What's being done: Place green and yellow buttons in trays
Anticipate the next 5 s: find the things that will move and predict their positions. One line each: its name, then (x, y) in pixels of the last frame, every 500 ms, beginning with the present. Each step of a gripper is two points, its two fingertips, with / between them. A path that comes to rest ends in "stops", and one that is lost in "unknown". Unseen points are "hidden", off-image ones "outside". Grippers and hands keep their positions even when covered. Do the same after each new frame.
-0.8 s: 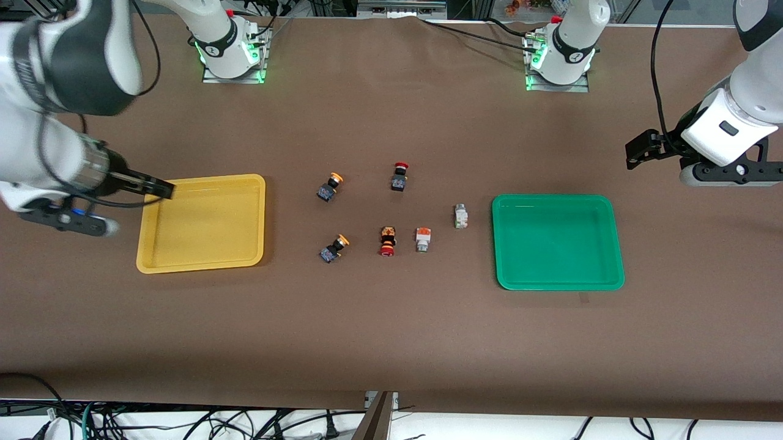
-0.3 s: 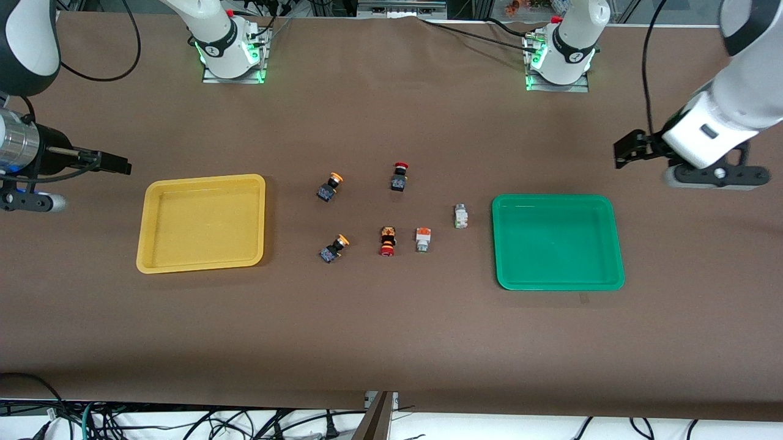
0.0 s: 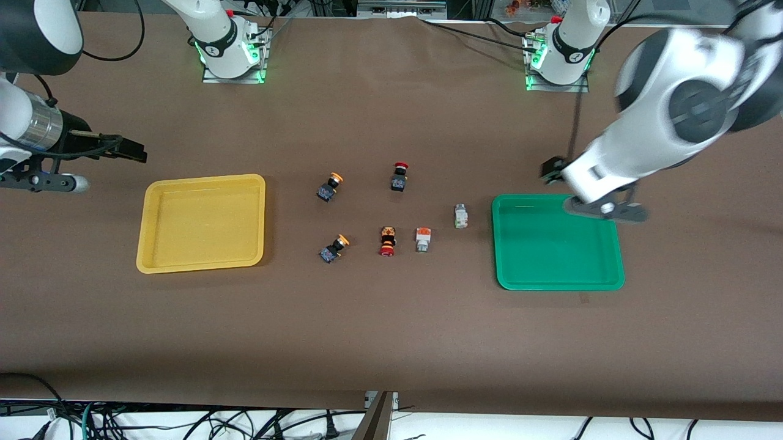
white button with green cap: (460, 216) hidden hidden hidden hidden hidden hidden (553, 251) stops
robot's left gripper: (547, 182)/(591, 188) (454, 223)/(489, 227) (445, 217)/(477, 221) (449, 215)/(466, 217) (481, 226)/(493, 228) (516, 242)/(538, 249) (440, 244)/(475, 253) (401, 238)/(433, 244) (406, 234)/(437, 239) (421, 236)/(435, 238) (503, 238)/(519, 242)
robot's right gripper: (102, 156)/(144, 159) (107, 156)/(149, 158) (168, 190)/(207, 194) (283, 247)/(307, 270) (321, 256)/(336, 282) (329, 241)/(345, 267) (318, 234)/(336, 261) (323, 230)/(338, 250) (304, 241)/(311, 251) (228, 211)/(239, 216) (228, 210)/(254, 219)

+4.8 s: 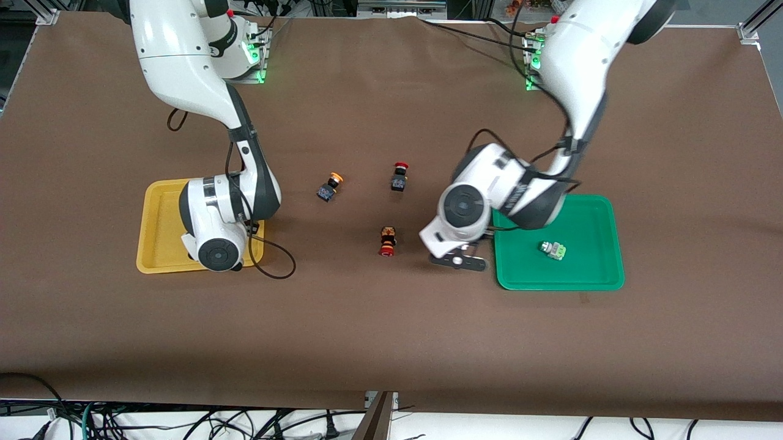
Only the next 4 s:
black button with yellow cap: (329, 187) hidden hidden hidden (289, 209) (214, 208) (182, 209) (186, 212) (191, 214)
robot's left gripper: (454, 233)/(469, 235) (519, 244)/(538, 249) (536, 242)/(577, 250) (631, 178)/(683, 179) (634, 143)/(686, 142) (632, 149)/(684, 149) stops
robot's right gripper: (225, 210)/(240, 215) (256, 202)/(286, 218) (313, 175)/(339, 192) (318, 177)/(333, 188) (305, 201)/(314, 209) (201, 197)/(212, 204) (184, 207)/(203, 216) (142, 200)/(179, 214) (97, 175)/(136, 189)

